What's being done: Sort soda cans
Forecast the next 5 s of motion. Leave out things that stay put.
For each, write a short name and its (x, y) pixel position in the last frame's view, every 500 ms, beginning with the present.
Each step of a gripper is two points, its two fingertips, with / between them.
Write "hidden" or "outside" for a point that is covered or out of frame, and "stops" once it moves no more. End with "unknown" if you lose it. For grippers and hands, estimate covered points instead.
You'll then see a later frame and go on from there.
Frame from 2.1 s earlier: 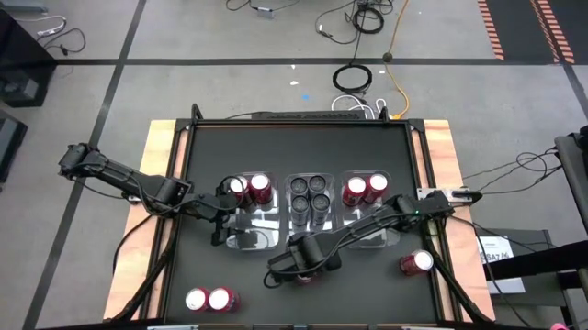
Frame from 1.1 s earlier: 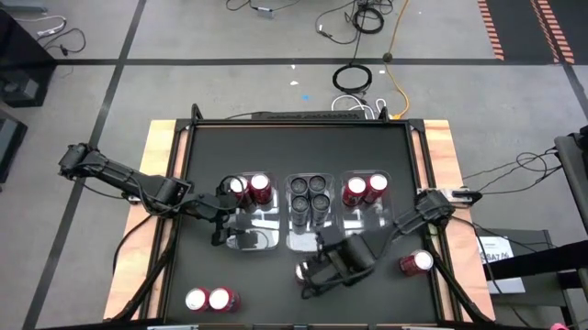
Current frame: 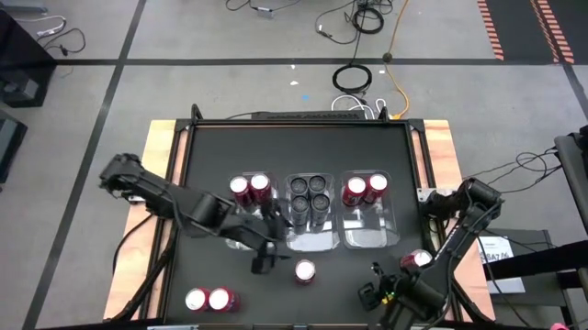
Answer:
robot's left gripper: (292, 229)/(289, 259) (315, 256)/(302, 283) (315, 261)/(306, 288) (314, 263)/(308, 291) (313, 262)/(310, 290) (313, 261)/(310, 289) (309, 261)/(307, 288) (309, 260)/(308, 287) (309, 260)/(308, 285) (307, 259)/(306, 281) (305, 258)/(303, 282)
robot's right gripper: (367, 290)/(387, 281) (372, 293)/(391, 281) (381, 299)/(399, 289) stops

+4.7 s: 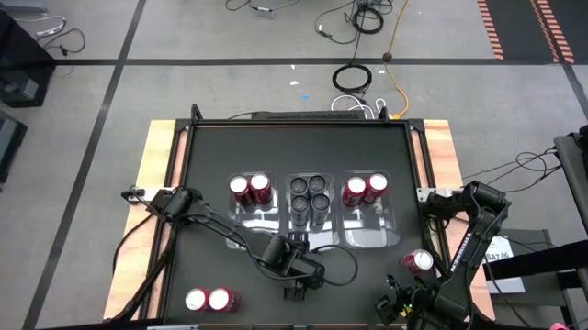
robot's left gripper: (307, 258)/(306, 281) (306, 255)/(303, 280) (285, 240)/(283, 265) (266, 217)/(264, 241) (243, 203)/(243, 224) (243, 201)/(242, 221) (244, 199)/(244, 218) (244, 200)/(244, 220) (240, 197)/(240, 220) (247, 184)/(250, 208) (258, 183)/(260, 208)
robot's right gripper: (382, 301)/(400, 290) (382, 300)/(401, 289) (379, 300)/(398, 290) (369, 292)/(389, 285) (350, 283)/(371, 280) (337, 275)/(358, 276) (337, 275)/(358, 275) (337, 275)/(358, 274) (337, 276)/(358, 274) (345, 269)/(366, 267) (374, 256)/(396, 253)

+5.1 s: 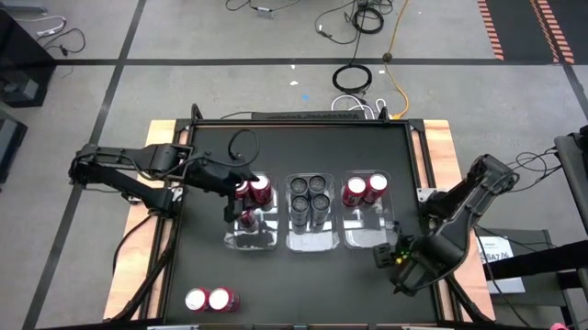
robot's left gripper: (260, 182)/(261, 207) (260, 182)/(263, 205) (259, 182)/(264, 205) (259, 180)/(264, 203) (259, 180)/(264, 203) (257, 181)/(261, 205) (248, 183)/(252, 207) (243, 183)/(245, 208) (243, 183)/(245, 208) (244, 183)/(246, 208) (256, 190)/(256, 216)
robot's right gripper: (385, 255)/(408, 251) (410, 263)/(433, 257) (413, 262)/(432, 255) (409, 269)/(428, 262) (403, 277)/(420, 272) (363, 292)/(380, 284) (320, 276)/(338, 266) (302, 277)/(320, 268) (298, 280)/(319, 271) (299, 276)/(321, 266) (322, 279)/(345, 269)

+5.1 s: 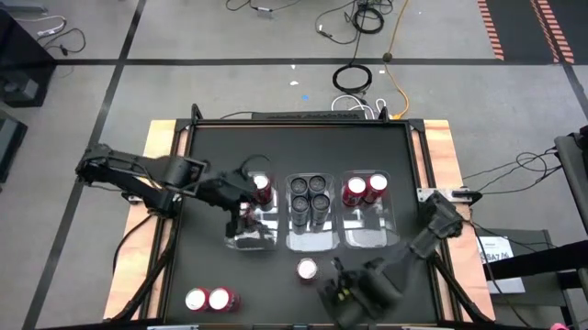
red soda can: (307, 270) (307, 270) (307, 270) (307, 270) hidden hidden hidden hidden hidden (266, 215) (264, 213)
robot's left gripper: (262, 197)/(261, 223) (291, 239)/(286, 266) (313, 261)/(307, 289) (313, 260)/(308, 286) (312, 261)/(308, 287) (310, 261)/(307, 282) (314, 258)/(310, 282) (299, 244)/(295, 269) (279, 218)/(277, 242) (263, 202)/(263, 223) (264, 197)/(266, 216)
robot's right gripper: (331, 284)/(355, 274) (359, 296)/(381, 284) (374, 302)/(395, 289) (376, 303)/(397, 290) (376, 304)/(397, 291) (376, 304)/(397, 291) (376, 304)/(397, 291) (375, 303)/(396, 291) (367, 295)/(389, 285) (353, 287)/(376, 280) (347, 283)/(370, 278)

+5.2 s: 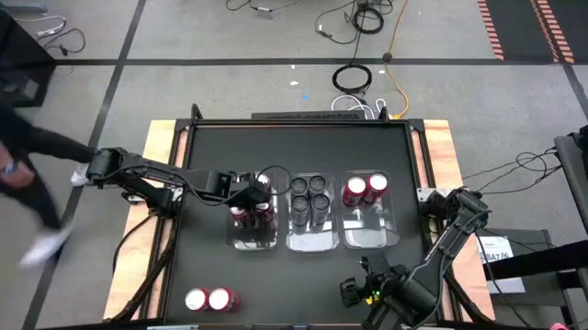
red soda can: (224, 300) (224, 300) (224, 300) (224, 300) (224, 300) (224, 300) (225, 299) (226, 297) (229, 295) (242, 289) (275, 277)
robot's left gripper: (265, 198)/(267, 216) (264, 201)/(266, 222) (267, 196)/(270, 219) (255, 209)/(258, 232) (229, 242)/(231, 267) (211, 277)/(206, 305) (214, 285)/(208, 314) (222, 282)/(218, 310) (229, 279)/(228, 306) (240, 280)/(241, 301) (275, 259)/(277, 282)
robot's right gripper: (347, 283)/(369, 278) (347, 284)/(370, 278) (347, 284)/(369, 277) (341, 281)/(361, 268) (331, 286)/(351, 275) (316, 305)/(335, 294) (312, 308)/(331, 299) (315, 313)/(333, 303) (316, 314)/(334, 303) (331, 326)/(348, 312) outside/(385, 319)

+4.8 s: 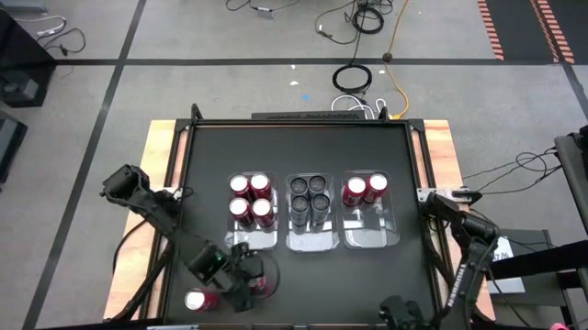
red soda can: (255, 284) (303, 267) hidden hidden hidden hidden hidden hidden hidden hidden (321, 272)
robot's left gripper: (258, 271)/(260, 294) (302, 250)/(304, 273) (324, 252)/(326, 274) (327, 251)/(330, 273) (325, 251)/(329, 272) (326, 255)/(329, 276) (326, 256)/(329, 278) (324, 258)/(328, 279) (324, 257)/(328, 282) (321, 253)/(325, 279) (303, 258)/(305, 288)
robot's right gripper: (359, 328)/(377, 315) outside/(393, 315) outside/(397, 317) outside/(402, 319) outside/(404, 317) outside/(405, 317) outside/(405, 314) outside/(406, 314) outside/(406, 314) outside/(406, 315) outside/(400, 317)

